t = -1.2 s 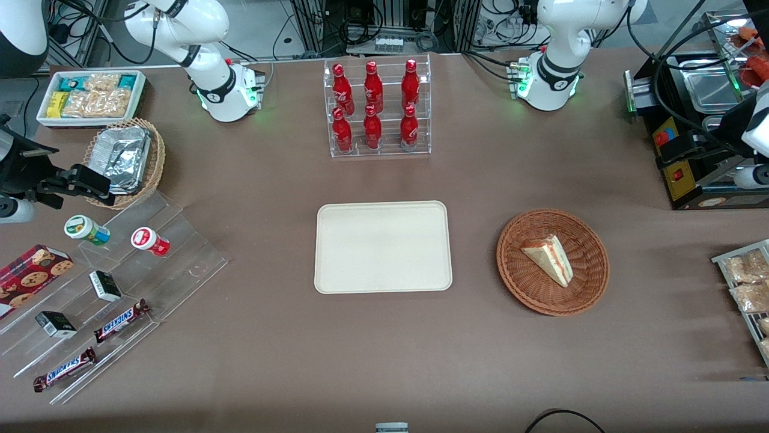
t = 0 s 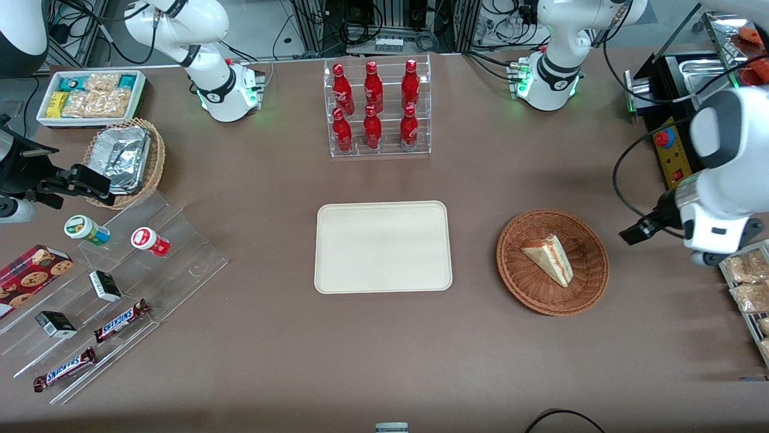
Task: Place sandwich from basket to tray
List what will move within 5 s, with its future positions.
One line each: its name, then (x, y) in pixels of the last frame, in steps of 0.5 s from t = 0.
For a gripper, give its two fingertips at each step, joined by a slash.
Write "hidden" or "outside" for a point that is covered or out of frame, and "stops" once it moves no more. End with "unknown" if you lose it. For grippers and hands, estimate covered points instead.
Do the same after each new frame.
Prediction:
triangular sandwich: (549, 257) (549, 257) (549, 257) (549, 257) (544, 251) (536, 244) (519, 236) (437, 241) (391, 241) (382, 240) (381, 239)
gripper: (624, 237)/(654, 213) (574, 262)/(594, 235) (555, 263)/(573, 237) (548, 264)/(566, 238) (539, 262)/(555, 240) (548, 251)/(555, 243) (516, 222)/(522, 218) (429, 214)/(435, 213) (384, 217)/(390, 216) (377, 225)/(383, 224) (371, 228)/(388, 226)

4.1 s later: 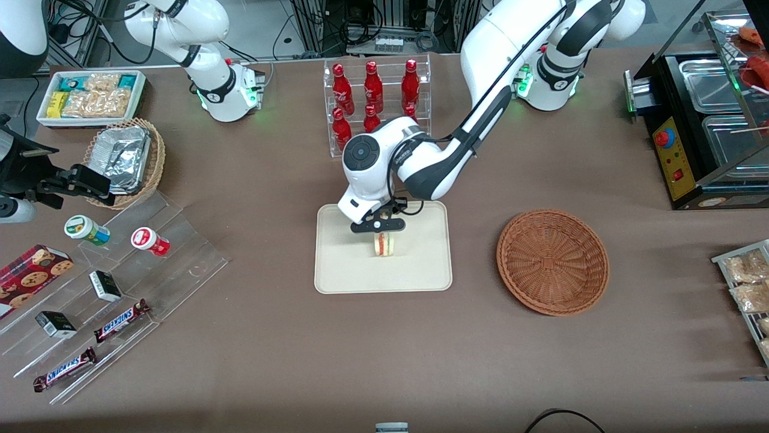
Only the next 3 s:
gripper: (382, 218)/(388, 217) (377, 226)/(383, 225) (367, 229)/(389, 226) (402, 214)/(440, 201) (505, 200)/(547, 182) (607, 187)/(654, 174) (667, 157)/(715, 151)

